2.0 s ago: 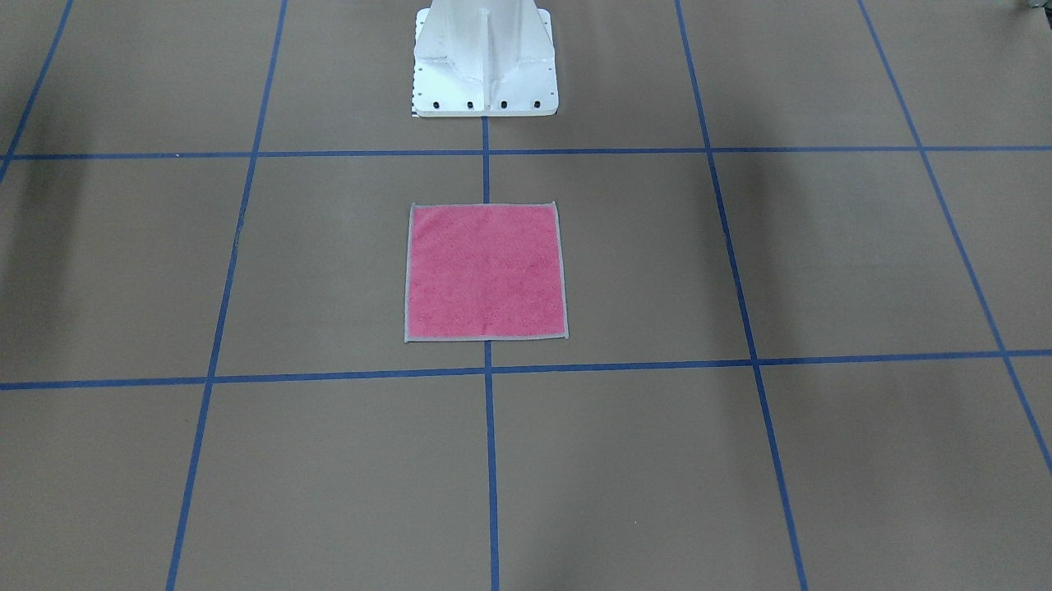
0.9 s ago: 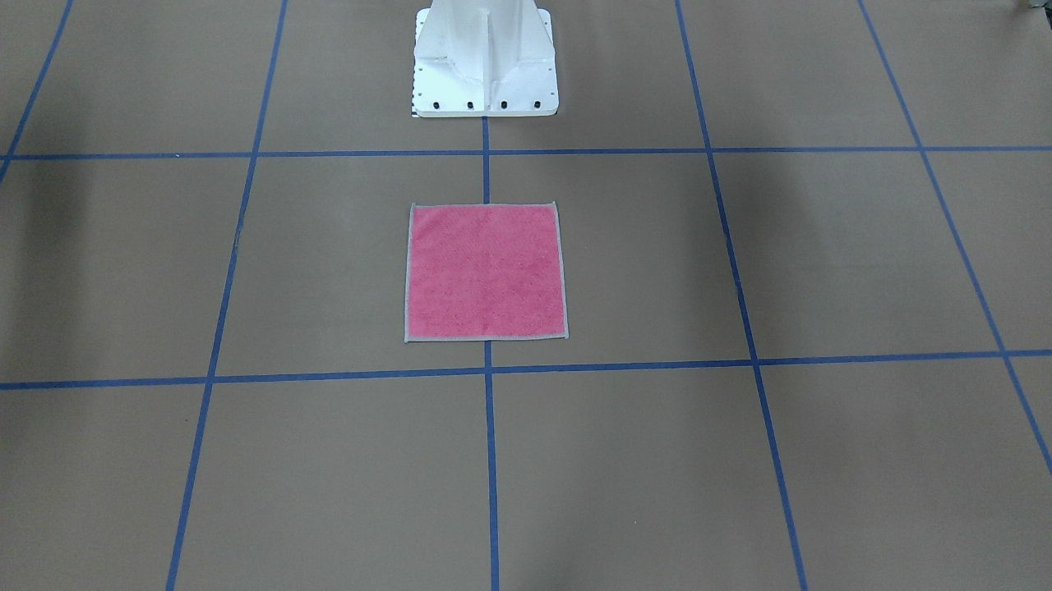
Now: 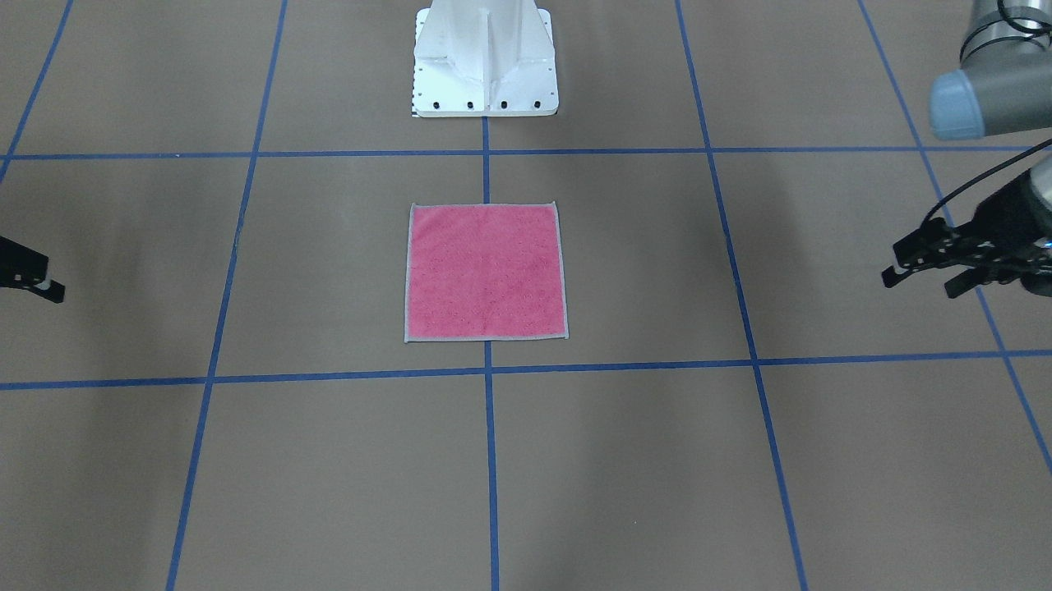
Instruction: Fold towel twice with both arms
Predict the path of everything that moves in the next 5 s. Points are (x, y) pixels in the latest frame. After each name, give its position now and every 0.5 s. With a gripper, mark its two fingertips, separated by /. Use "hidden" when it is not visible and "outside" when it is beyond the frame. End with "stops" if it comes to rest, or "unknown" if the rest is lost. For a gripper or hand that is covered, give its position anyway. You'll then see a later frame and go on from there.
robot's left gripper: (948, 293)/(889, 282) (768, 279)/(719, 279) (623, 227)/(578, 235) (574, 198)/(531, 206) (572, 205)/(531, 214) (565, 207)/(530, 215) (555, 208)/(525, 215) (551, 209)/(527, 214) (539, 212)/(537, 212) stops
robot's right gripper: (62, 297)/outside (205, 289)/(144, 301) (298, 262)/(242, 271) (364, 236)/(313, 244) (385, 227)/(335, 236) (388, 224)/(338, 234) (390, 223)/(340, 234) (392, 222)/(342, 233) (392, 222)/(342, 233) (395, 222)/(345, 232) (425, 218)/(377, 220)

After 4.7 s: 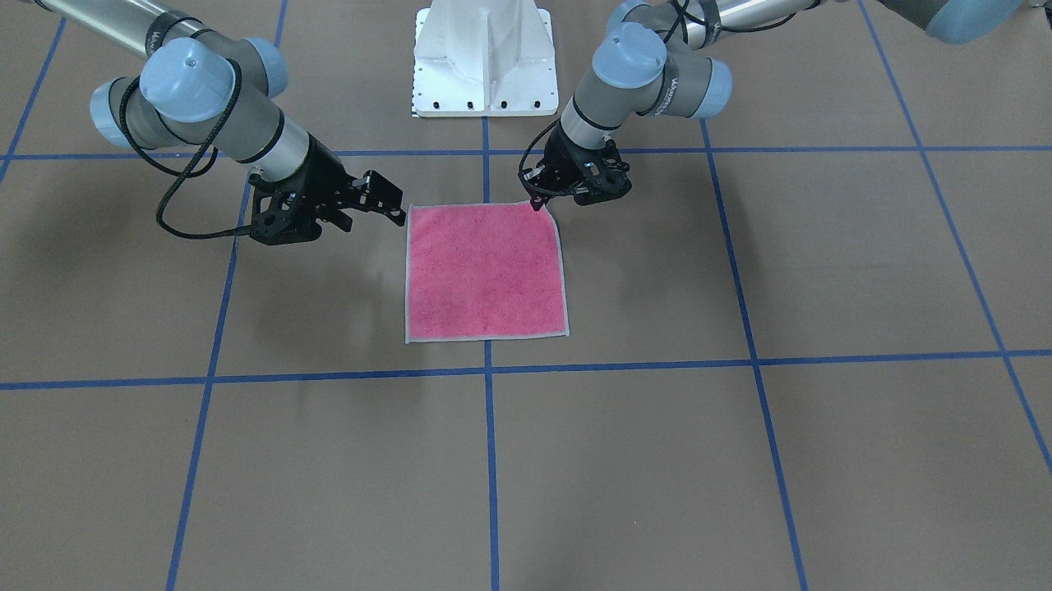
robot's right gripper: (404, 221)/(354, 227) (435, 213)/(388, 214) (443, 208)/(397, 209) (441, 215)/(397, 215) (442, 214)/(402, 214) (443, 213)/(402, 213) (440, 216)/(404, 215) (437, 217)/(408, 217) (434, 217)/(410, 217) (421, 217)/(421, 217) (425, 218)/(424, 218)

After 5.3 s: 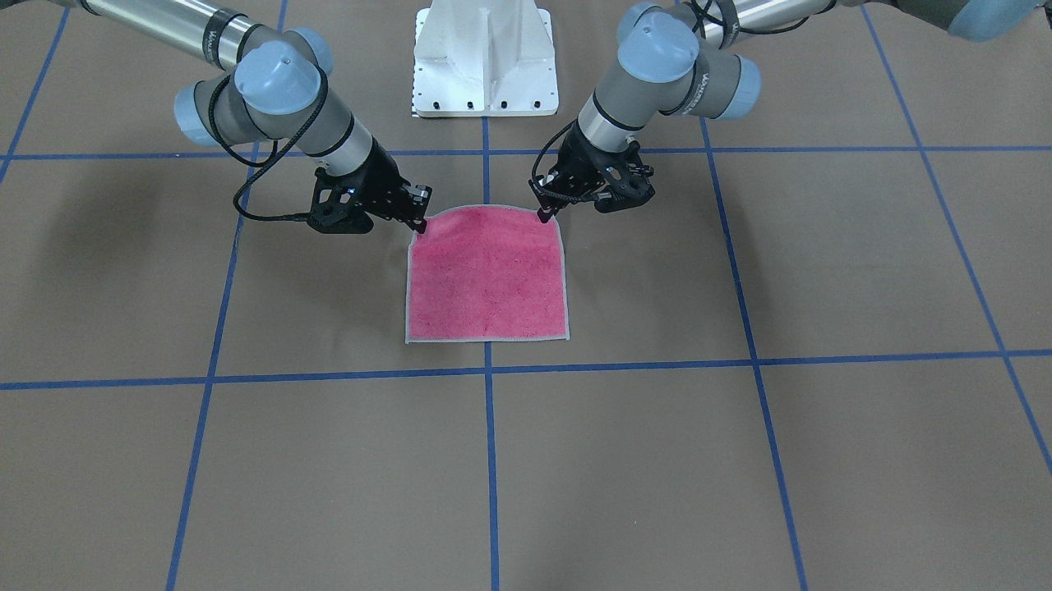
pink and grey towel: (487, 274) (487, 284) (488, 294) (488, 298) stops
robot's left gripper: (542, 220)/(541, 220) (543, 251)/(542, 251) (553, 275)/(553, 275) (561, 284)/(561, 284) (556, 284)/(555, 285) (553, 288)/(552, 289) (553, 292)/(552, 292) (557, 296)/(556, 297) (558, 297)/(557, 298) (566, 294)/(545, 302) (579, 288)/(534, 304)
robot's right gripper: (423, 230)/(423, 230) (420, 253)/(420, 253) (422, 273)/(421, 273) (417, 287)/(417, 287) (423, 294)/(423, 294) (428, 298)/(428, 298) (425, 301)/(424, 301) (421, 305)/(421, 305) (421, 307)/(420, 307) (424, 314)/(408, 312) (426, 323)/(376, 316)

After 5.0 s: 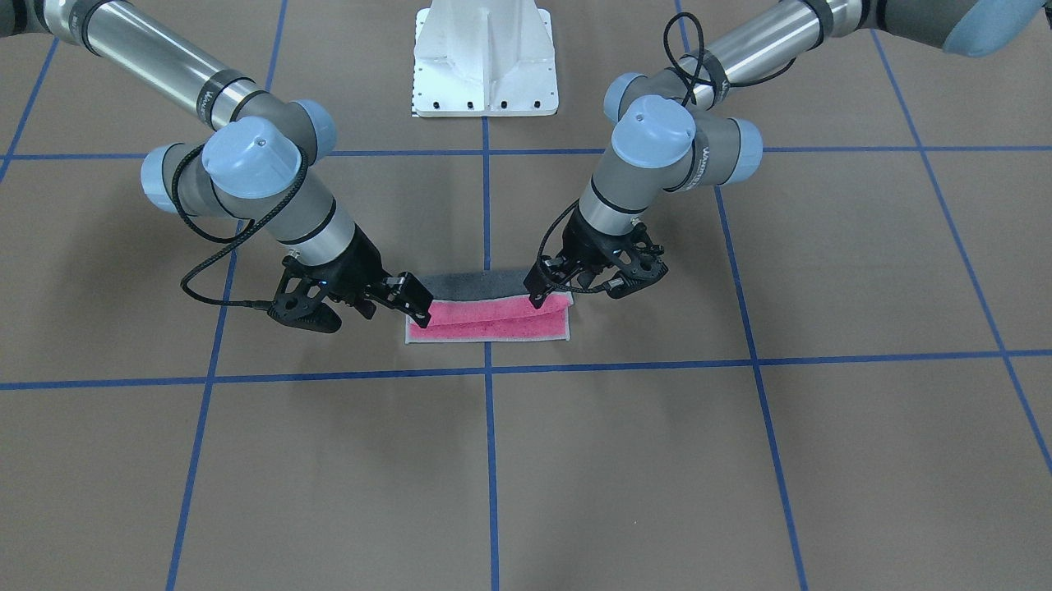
robot's left gripper: (579, 288)/(534, 304) (564, 289)/(519, 307) (552, 291)/(508, 309) (545, 295)/(500, 313) (530, 302)/(484, 321) (516, 311)/(470, 331) (501, 328)/(453, 348) (498, 343)/(448, 364) (530, 365)/(478, 393) (578, 349)/(523, 377) (578, 332)/(521, 354)
robot's right gripper: (426, 323)/(376, 316) (384, 339)/(332, 332) (350, 354)/(297, 347) (323, 362)/(270, 355) (292, 364)/(239, 358) (285, 366)/(232, 360) (279, 367)/(226, 360) (275, 360)/(223, 354) (281, 353)/(228, 347) (322, 332)/(269, 330) (385, 317)/(330, 318)

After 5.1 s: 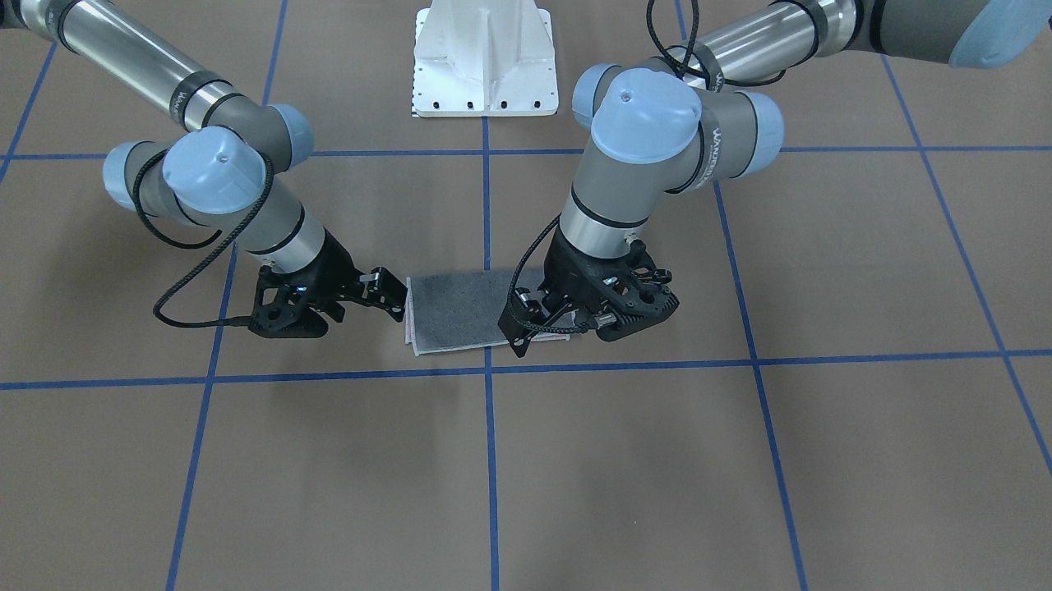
pink and grey towel: (490, 309) (490, 309) (490, 309) (490, 308) (490, 307) (491, 306) (496, 299) (513, 275) (529, 251) (538, 243) (543, 240)
robot's left gripper: (578, 330)/(519, 351) (576, 328)/(516, 348) (574, 328)/(514, 347) (575, 330)/(516, 349) (577, 332)/(518, 351) (578, 332)/(518, 351) (583, 336)/(523, 355) (594, 343)/(534, 363) (605, 347)/(546, 367) (612, 349)/(553, 370) (626, 358)/(566, 379)
robot's right gripper: (401, 317)/(346, 318) (433, 310)/(379, 309) (445, 297)/(392, 294) (447, 290)/(395, 288) (445, 290)/(398, 288) (430, 292)/(418, 291) (432, 281)/(431, 281) (476, 226)/(475, 226) (524, 181)/(523, 181) (568, 183)/(567, 183) (597, 170)/(561, 180)

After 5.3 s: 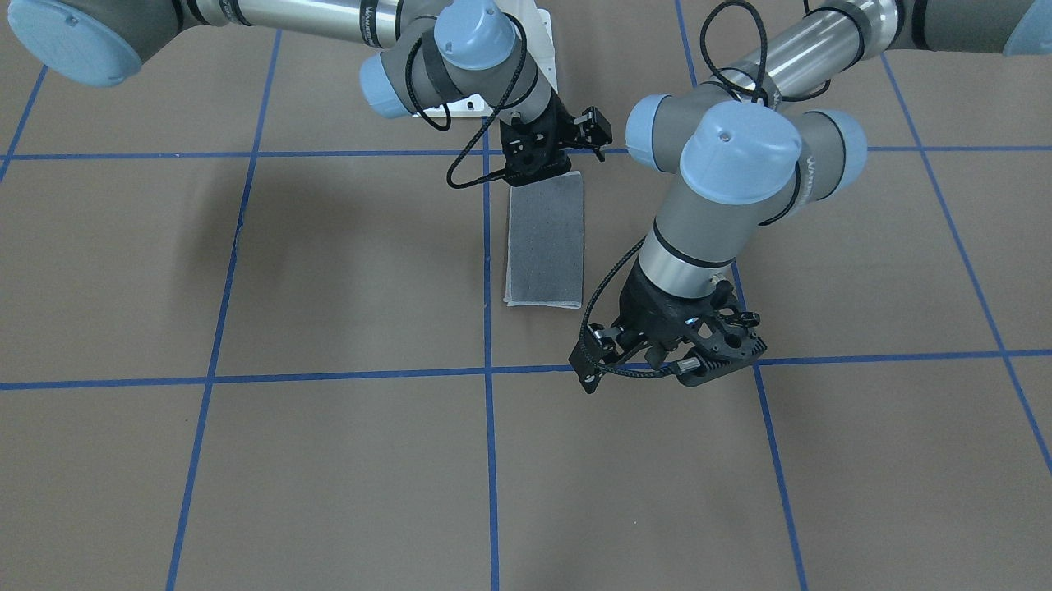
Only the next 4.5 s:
robot's left gripper: (646, 366)/(586, 386) (679, 357)/(622, 377) (660, 302)/(616, 320) (634, 225)/(595, 240) (603, 193)/(565, 206) (593, 179)/(555, 192) (589, 177)/(554, 189) (585, 176)/(553, 186) stops
robot's right gripper: (600, 159)/(551, 173) (517, 205)/(462, 215) (393, 274)/(333, 285) (335, 302)/(270, 314) stops

